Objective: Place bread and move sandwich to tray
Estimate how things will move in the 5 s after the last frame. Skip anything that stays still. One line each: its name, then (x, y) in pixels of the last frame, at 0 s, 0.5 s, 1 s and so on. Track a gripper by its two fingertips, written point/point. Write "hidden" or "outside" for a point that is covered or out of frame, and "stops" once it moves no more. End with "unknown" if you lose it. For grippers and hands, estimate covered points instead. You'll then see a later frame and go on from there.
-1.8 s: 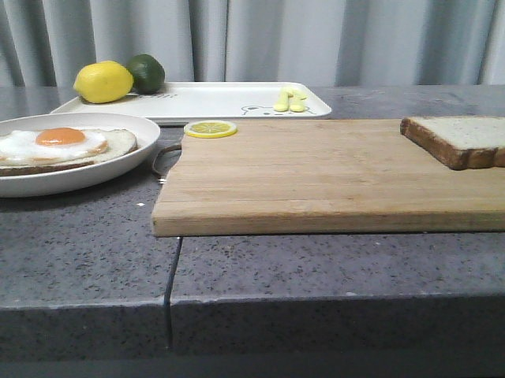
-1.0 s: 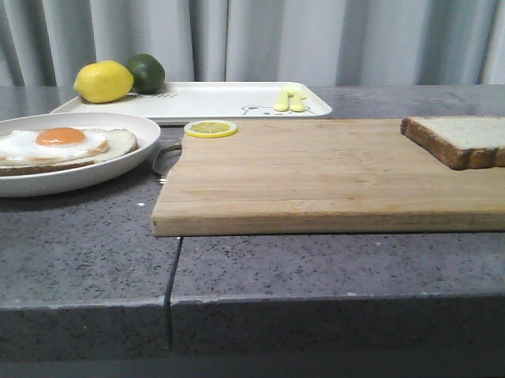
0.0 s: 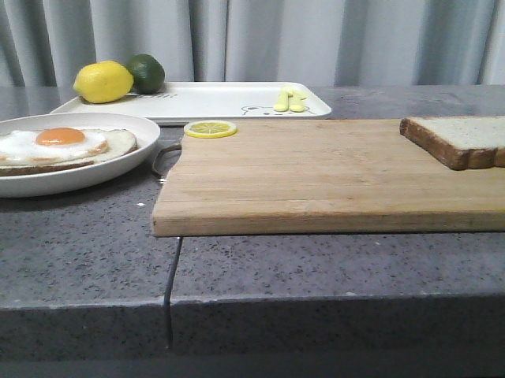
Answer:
plain bread slice: (469, 141) (457, 65) (339, 17) (156, 28) (55, 60) (53, 90) (50, 114) (46, 124) stops
robot's right gripper: outside outside outside outside (97, 21)/(109, 35) (95, 81)/(106, 93) (93, 76)/(116, 100) (109, 88)/(139, 116) outside outside outside

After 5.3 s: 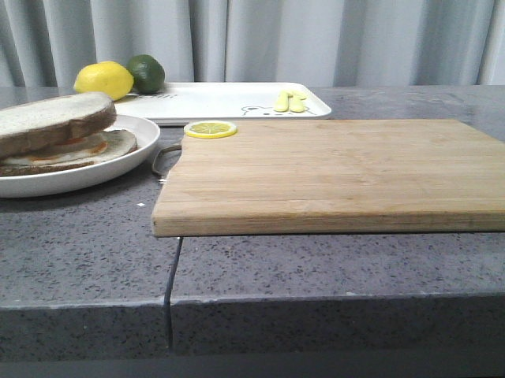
plain bread slice: (46, 124) (46, 124) (46, 124) (46, 124) (46, 124) (46, 124) (46, 124) (46, 124) (47, 123) (51, 122) (57, 121)

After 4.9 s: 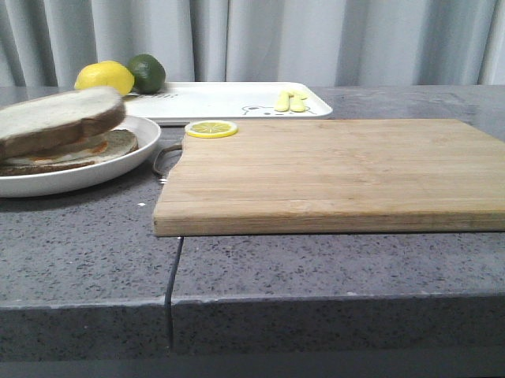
plain bread slice: (55, 121) (65, 120) (65, 120) (71, 105) (73, 14) hidden hidden (185, 33) (188, 52) (192, 75) (190, 76)
round white plate: (60, 155) (60, 155) (60, 155) (68, 143) (56, 30) (71, 2) (135, 17) (180, 50) (192, 73) (195, 94) (192, 96)
fried egg: (52, 146) (52, 146) (52, 146) (59, 132) (55, 40) hidden hidden (189, 50) (192, 68) (195, 91) (193, 92)
bread slice with egg topping: (62, 154) (62, 154) (62, 154) (68, 143) (65, 50) hidden hidden (194, 54) (196, 71) (198, 94) (195, 95)
robot's left gripper: outside outside outside outside outside (6, 3)/(7, 1) (91, 13)/(92, 12) (129, 46)/(130, 45) (141, 89)/(142, 88) (143, 96)/(144, 95) (140, 97)/(141, 96)

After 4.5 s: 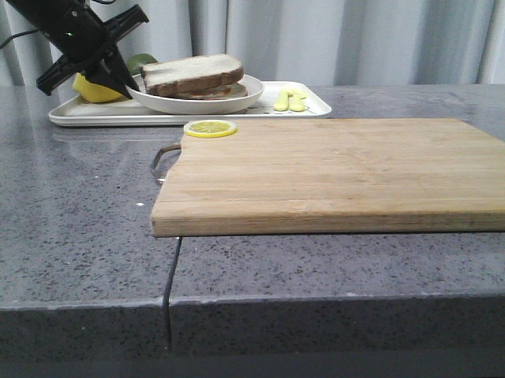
robot's left gripper: (143, 96)/(144, 95) (140, 97)/(141, 96) (137, 98)/(141, 95) (127, 101)/(143, 90) (95, 27)/(113, 20) outside outside outside outside outside outside

